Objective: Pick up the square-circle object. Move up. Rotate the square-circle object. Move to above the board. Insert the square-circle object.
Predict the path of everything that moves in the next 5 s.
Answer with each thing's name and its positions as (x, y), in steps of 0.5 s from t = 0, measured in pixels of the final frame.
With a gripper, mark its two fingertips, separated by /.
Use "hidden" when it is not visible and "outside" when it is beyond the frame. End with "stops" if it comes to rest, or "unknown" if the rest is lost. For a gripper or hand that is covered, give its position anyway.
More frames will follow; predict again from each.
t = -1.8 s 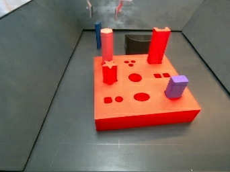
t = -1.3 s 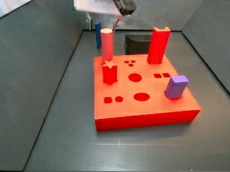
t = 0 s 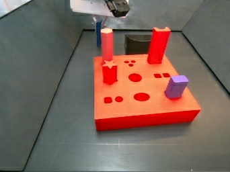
blue square-circle peg: (99, 33) (98, 21) (99, 13) (100, 2) (100, 1) (99, 1) (100, 12) (101, 26) (101, 34) (101, 37) (101, 39)
gripper: (105, 33)/(96, 32) (105, 22)/(95, 21) (106, 11)/(95, 11) outside outside outside (107, 9)/(96, 9) (107, 25)/(97, 25) (107, 38)/(98, 38) (114, 32)/(92, 32) (113, 18)/(90, 18)

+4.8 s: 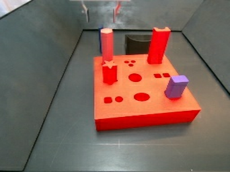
blue square-circle peg: (101, 39) (101, 39) (101, 39) (101, 39) (101, 39) (101, 39) (101, 39) (101, 39) (102, 32) (102, 18) (102, 4)
gripper: (114, 22)/(91, 22) (113, 19)/(90, 17) (111, 21)/(92, 16) (108, 22)/(95, 16) (105, 22)/(98, 15) (101, 23)/(101, 15) (101, 32)/(102, 24) (101, 42)/(102, 36) (102, 33)/(103, 29) (102, 18)/(103, 14) outside

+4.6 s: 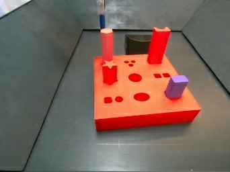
blue square-circle peg: (102, 15) (102, 2) hidden hidden hidden hidden hidden (108, 1) (115, 17) (114, 36) (114, 54)
gripper: (102, 13)/(103, 9) outside outside outside outside outside outside outside (129, 13)/(105, 14) (125, 43)/(104, 46) (124, 64)/(104, 68)

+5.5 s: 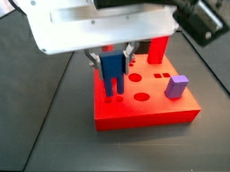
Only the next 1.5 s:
blue square-circle peg: (113, 73) (115, 81) (113, 84) (115, 89)
gripper: (124, 73)/(105, 76) (127, 81)/(110, 84) (120, 84)/(103, 87) (127, 93)/(110, 94)

